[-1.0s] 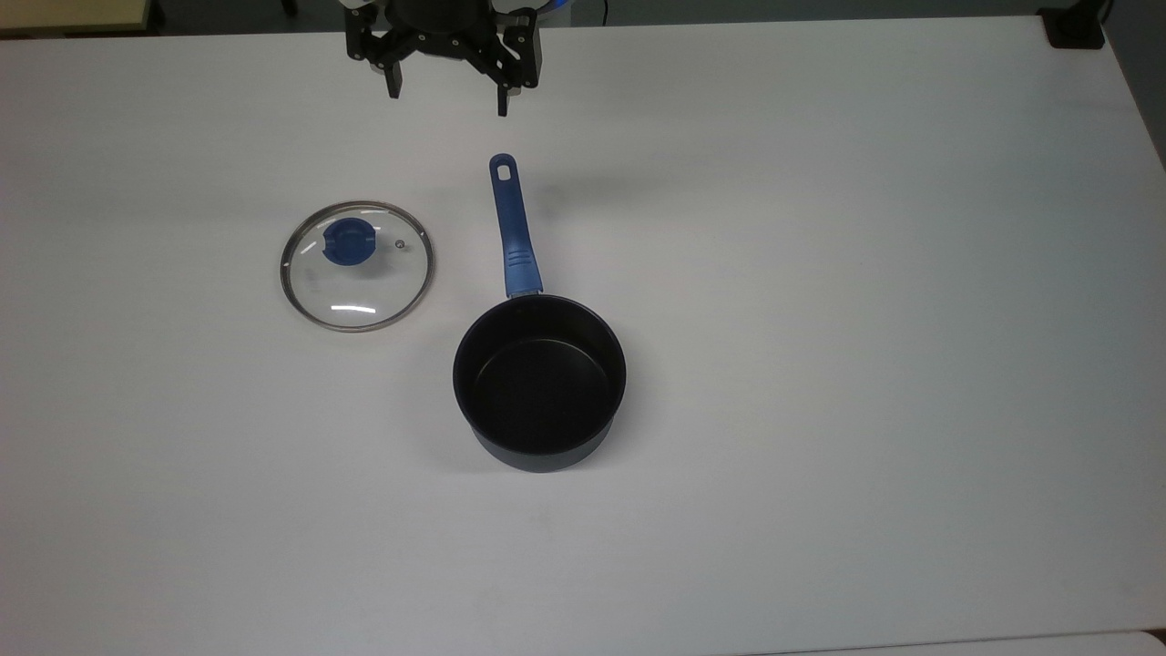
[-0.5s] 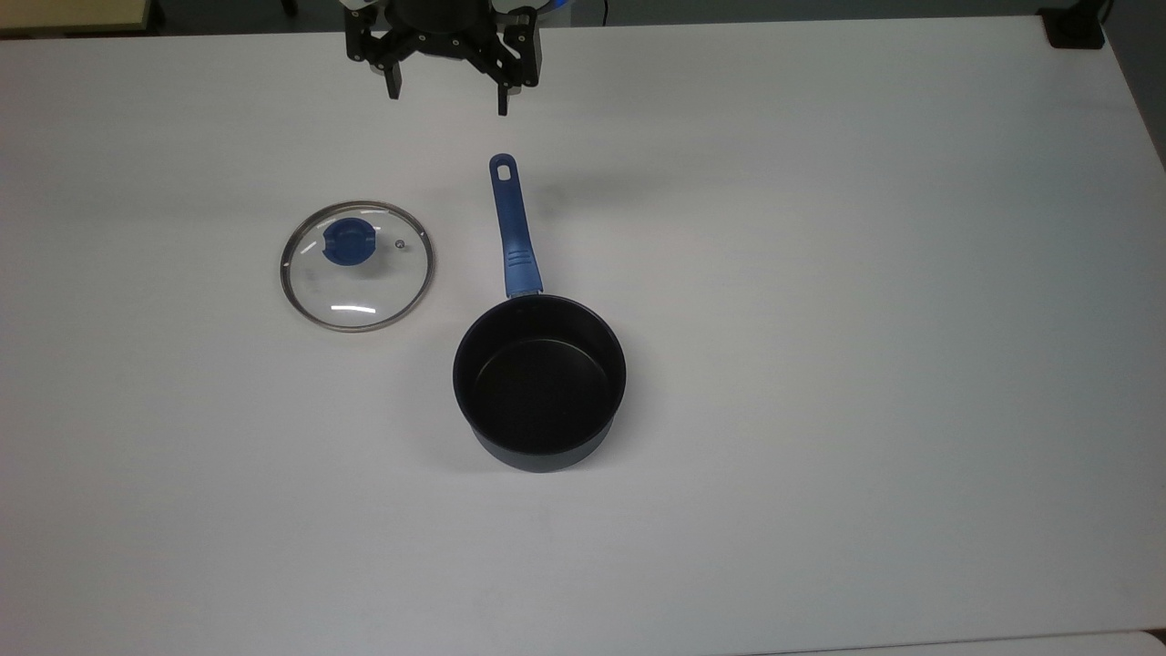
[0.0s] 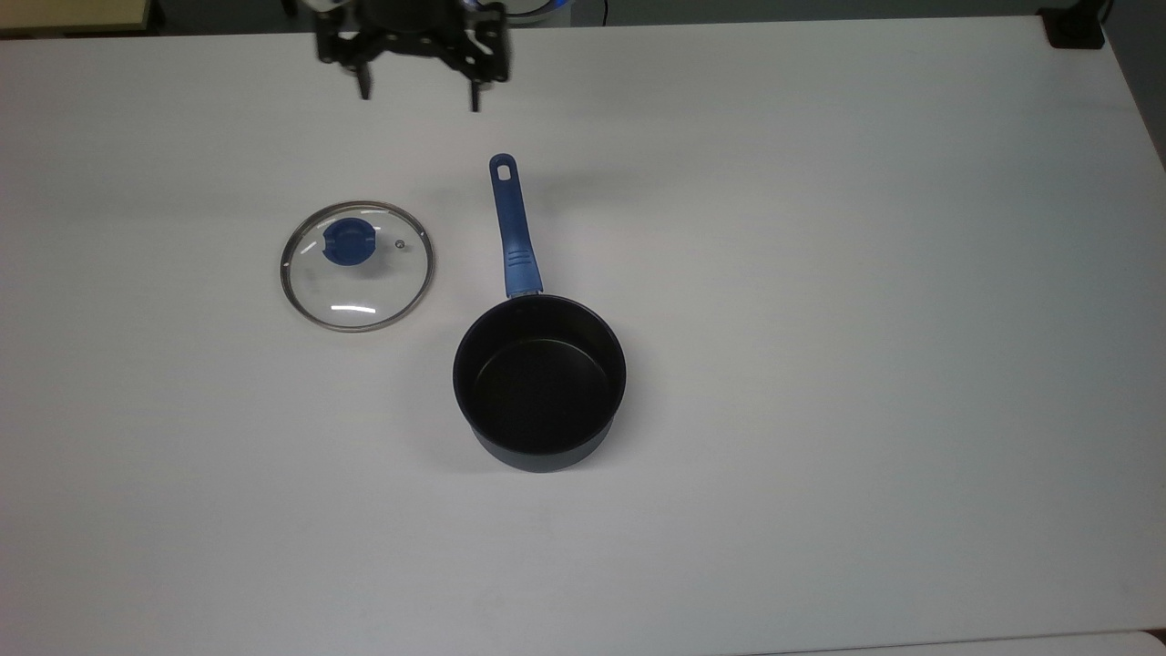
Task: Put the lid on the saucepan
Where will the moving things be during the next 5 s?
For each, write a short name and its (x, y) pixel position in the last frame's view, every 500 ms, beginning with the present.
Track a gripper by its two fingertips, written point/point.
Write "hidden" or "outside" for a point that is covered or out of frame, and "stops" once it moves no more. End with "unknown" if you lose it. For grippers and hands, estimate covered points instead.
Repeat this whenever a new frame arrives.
glass lid with blue knob: (357, 264) (357, 264) (357, 264) (357, 264) (357, 264) (357, 264) (354, 269) (374, 271) (471, 290) (535, 339) (531, 354)
gripper: (368, 92)/(467, 102) (244, 78)/(345, 83) (175, 106)/(270, 102) (220, 186)/(304, 174) (291, 232)/(370, 221) (316, 246)/(383, 239) (328, 250)/(378, 245) (313, 247)/(369, 245) (451, 257)/(512, 255) (502, 314)/(562, 313) (501, 328)/(559, 328)

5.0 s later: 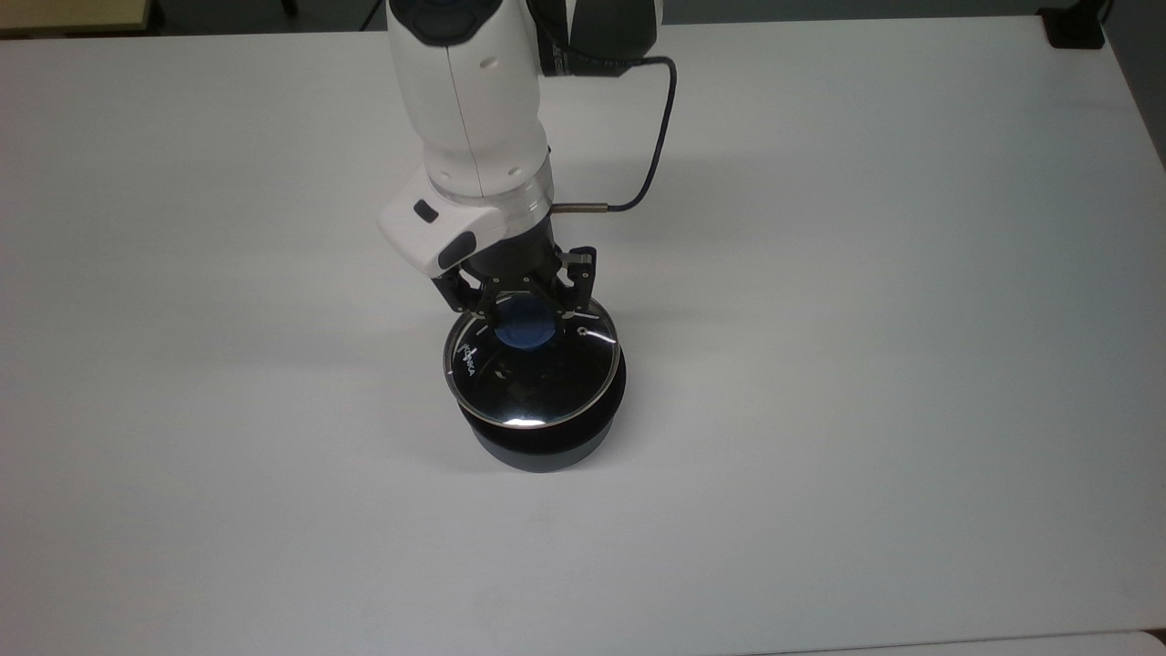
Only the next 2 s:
gripper: (501, 327)/(559, 327) (485, 328)/(568, 327) (479, 327)/(571, 326) (417, 234)/(515, 239) (366, 136)/(465, 148)

